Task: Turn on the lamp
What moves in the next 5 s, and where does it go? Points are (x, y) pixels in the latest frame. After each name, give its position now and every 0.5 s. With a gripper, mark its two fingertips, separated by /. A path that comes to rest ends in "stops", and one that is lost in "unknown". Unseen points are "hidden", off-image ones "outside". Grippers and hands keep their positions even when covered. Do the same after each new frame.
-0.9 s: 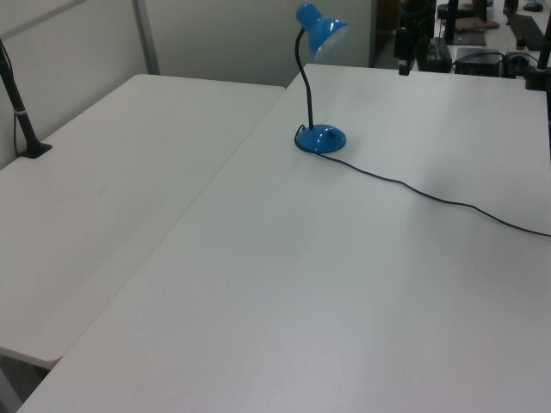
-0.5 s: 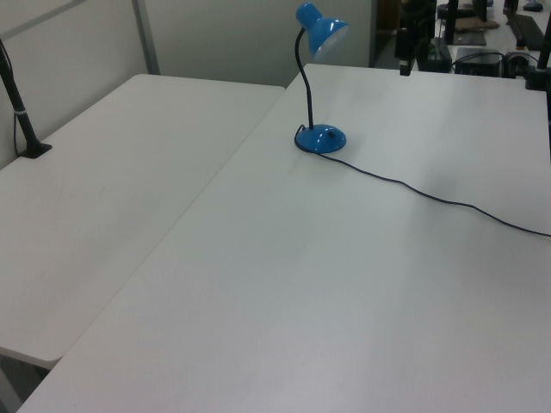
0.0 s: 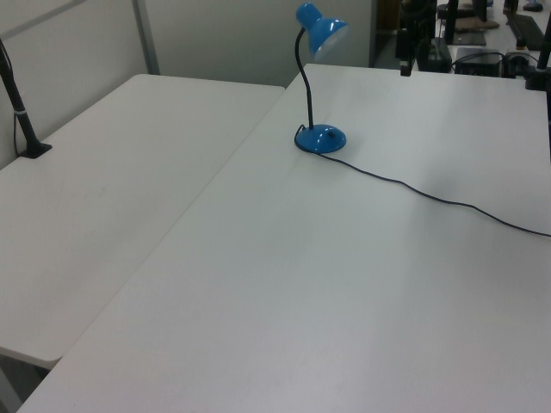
gripper: (423, 62)/(407, 76) (426, 62)/(410, 76) (426, 62)/(410, 76) (422, 70)/(414, 78) (399, 69)/(397, 71) (370, 85)/(368, 87) (353, 103)/(351, 104) (340, 120)/(338, 121) (335, 122)/(333, 124) (332, 129)/(329, 130) (333, 131)/(330, 132)

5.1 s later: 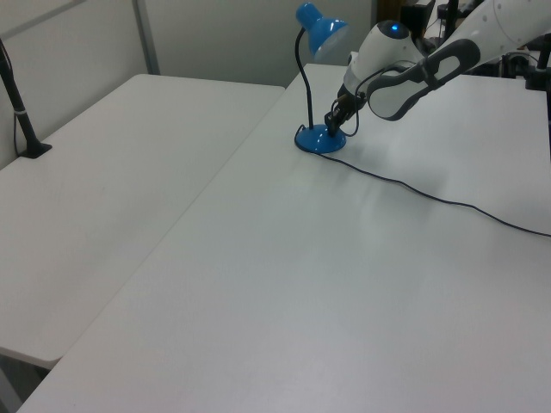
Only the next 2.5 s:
gripper: (332, 131)/(330, 132) (328, 130)/(326, 131) (325, 126)/(323, 128) (330, 114)/(327, 115) (363, 103)/(352, 108) (404, 75)/(385, 87)

